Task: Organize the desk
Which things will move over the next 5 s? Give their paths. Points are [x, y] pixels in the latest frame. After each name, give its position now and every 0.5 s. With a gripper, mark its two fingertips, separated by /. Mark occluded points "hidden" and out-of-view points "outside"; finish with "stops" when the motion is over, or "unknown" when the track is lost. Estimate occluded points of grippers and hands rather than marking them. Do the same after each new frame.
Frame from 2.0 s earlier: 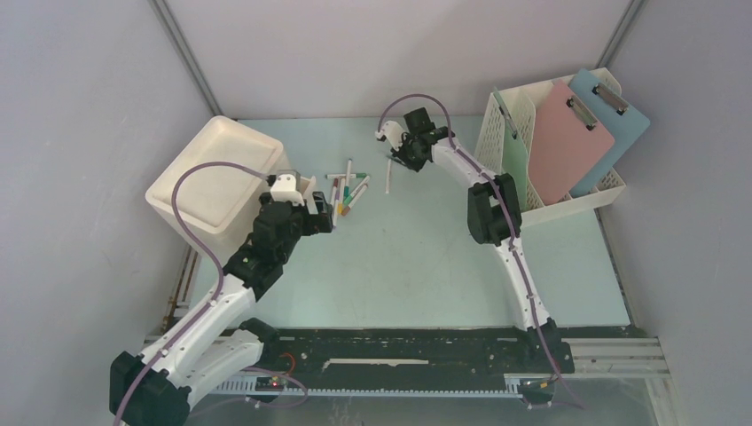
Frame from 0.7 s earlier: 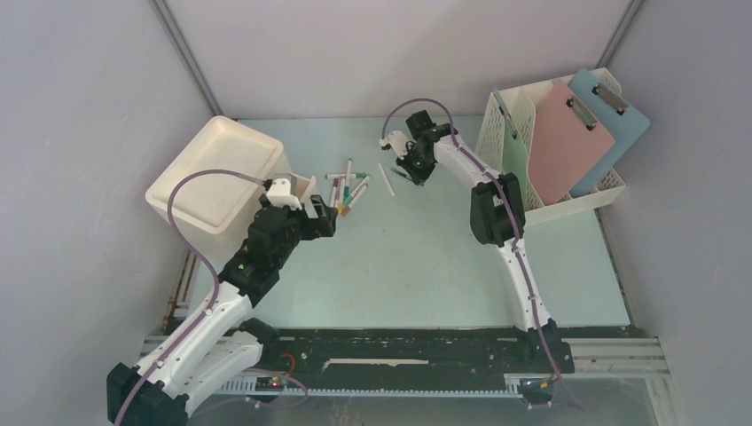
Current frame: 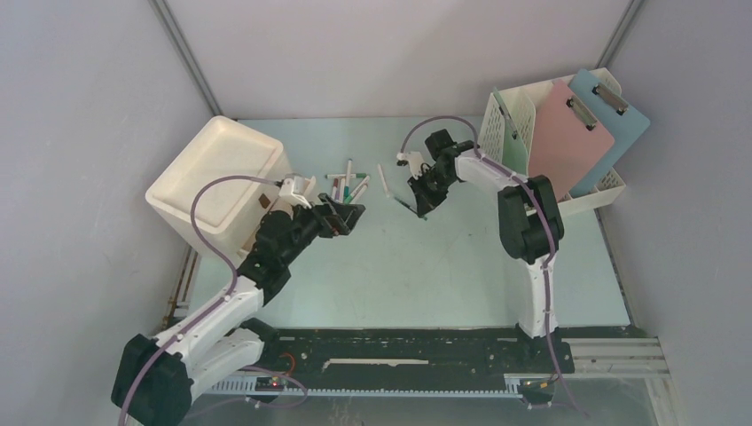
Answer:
dark pen: [409, 207] [405, 203] [401, 201] [400, 203] [398, 205] [387, 213] [361, 220] hidden hidden hidden hidden
robot's left gripper: [341, 207]/[363, 206] [363, 203]/[379, 200] [386, 200]/[397, 195] [400, 202]/[404, 200] [404, 201]/[404, 201] [391, 210]/[391, 210] [359, 220]/[359, 220] [327, 210]/[327, 210] [301, 199]/[301, 199] [293, 203]/[293, 203] [286, 210]/[287, 211]
robot's right gripper: [420, 215]/[420, 214] [415, 210]/[415, 210] [410, 210]/[410, 210] [409, 211]/[409, 211] [406, 213]/[406, 213] [405, 219]/[407, 213] [413, 220]/[413, 212] [414, 220]/[415, 212] stops

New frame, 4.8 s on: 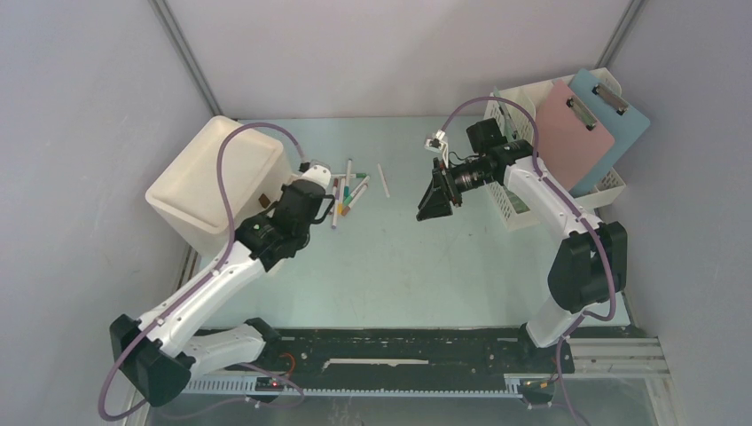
cream middle drawer: [277, 217] [277, 217] [277, 217] [277, 217] [277, 217] [277, 217] [274, 216] [266, 213] [262, 212] [258, 210] [255, 209]
robot's left gripper: [289, 208]/[289, 208] [280, 210]/[285, 213] [272, 209]/[286, 214] [268, 203]/[301, 211] [291, 206]/[327, 211] [312, 213]/[345, 219] [319, 229]/[327, 231] [278, 216]/[308, 218] [272, 211]/[306, 212] [277, 208]/[312, 207] [288, 218]/[323, 217]

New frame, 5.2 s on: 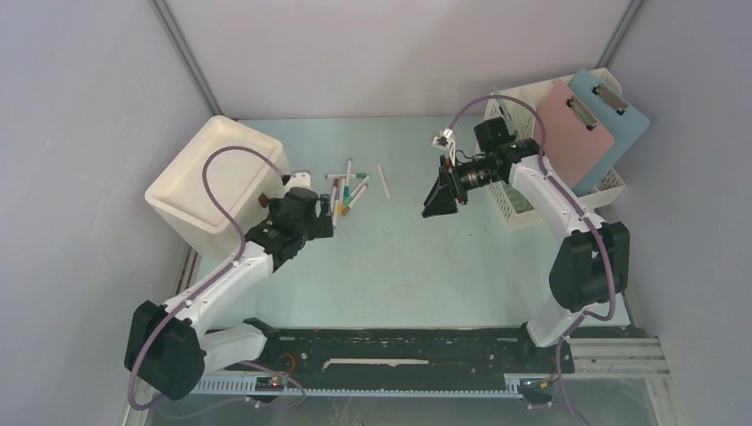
robot's left gripper: [291, 224]/[325, 221] [286, 234]/[308, 223] [282, 235]/[294, 225] [286, 243]/[299, 231] [292, 230]/[313, 217] [281, 189]/[315, 183] [261, 184]/[296, 179] [252, 197]/[287, 191] stops
robot's right gripper: [423, 213]/[425, 204] [423, 213]/[425, 204] [425, 213]/[427, 204] [426, 213]/[428, 204] [423, 219]/[424, 209] [371, 244]/[373, 227] [305, 253]/[314, 237] [278, 237]/[288, 228] [276, 233]/[287, 226] [282, 232]/[283, 231] [285, 232]/[286, 231]

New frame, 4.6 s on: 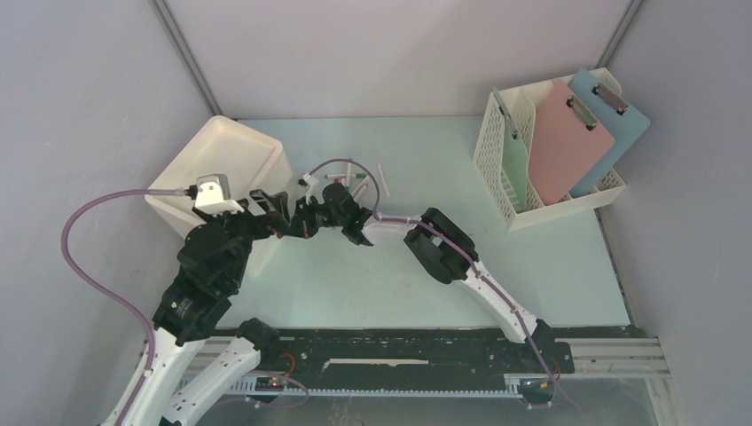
cream bottom drawer: [263, 227] [263, 227] [263, 227] [263, 227] [268, 230] [282, 238] [288, 241] stops
robot's left gripper: [249, 198]/[285, 191] [249, 198]/[285, 191] [250, 200]/[286, 193] [250, 200]/[286, 193] [249, 200]/[286, 193] [256, 201]/[292, 195] [275, 200]/[309, 198] [316, 203]/[346, 204] [330, 183]/[361, 183] [330, 173]/[354, 173] [334, 181]/[342, 181]
robot's right gripper: [283, 231]/[283, 231] [284, 234]/[289, 230] [277, 231]/[284, 225] [276, 234]/[278, 231] [279, 234]/[279, 234] [301, 254]/[304, 250] [340, 259]/[339, 249] [405, 226]/[407, 216] [427, 220]/[431, 196] [430, 225]/[435, 201] [431, 224]/[436, 200]

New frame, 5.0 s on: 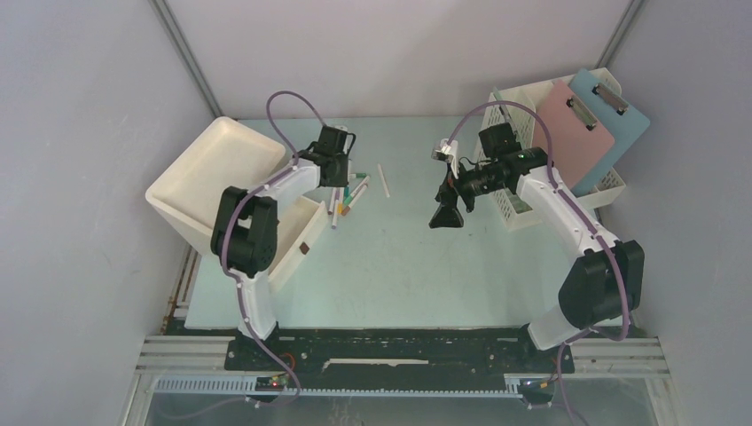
robot's left gripper: [334, 182]/[342, 182] [331, 191]/[337, 191] [329, 196]/[334, 197] [336, 198]/[337, 198] [342, 192]/[342, 192] [324, 186]/[324, 186] [296, 206]/[297, 206] [285, 211]/[303, 210] [278, 209]/[307, 205] [270, 212]/[304, 208] [258, 210]/[293, 206]
robot's right gripper: [431, 224]/[436, 200] [431, 223]/[437, 200] [432, 222]/[438, 199] [433, 222]/[439, 198] [433, 222]/[439, 198] [433, 222]/[439, 198] [433, 222]/[438, 199] [432, 223]/[437, 200] [428, 225]/[434, 202] [414, 194]/[426, 170] [383, 168]/[400, 154]

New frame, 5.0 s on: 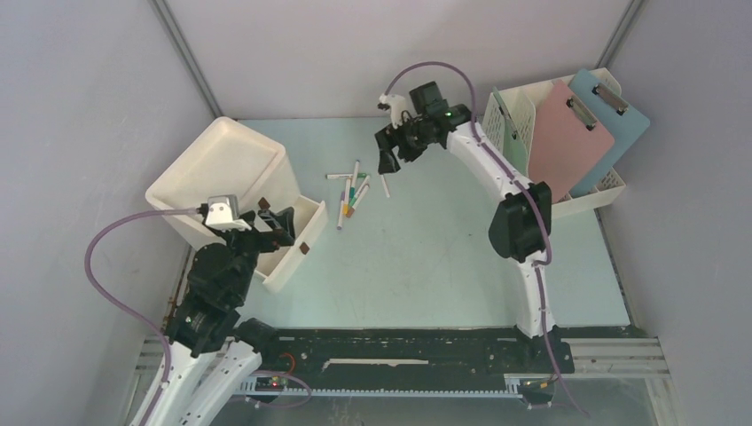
plain white marker: [384, 180] [384, 180] [384, 180] [385, 180] [388, 181] [399, 197] [396, 204] [391, 207] [390, 211] stops
robot's left gripper: [256, 211]/[291, 207] [240, 221]/[277, 215] [237, 221]/[275, 215] [239, 222]/[276, 215] [243, 220]/[279, 215] [290, 212]/[319, 214] [341, 210]/[356, 209] [352, 199]/[363, 193] [363, 193]/[372, 185] [376, 188]/[380, 183] [384, 185]/[384, 185]
robot's right gripper: [380, 172]/[397, 158] [379, 190]/[387, 183] [382, 185]/[390, 179] [386, 188]/[392, 183] [397, 185]/[397, 185] [408, 203]/[408, 203] [405, 211]/[405, 211] [399, 214]/[399, 214] [396, 217]/[396, 217] stops

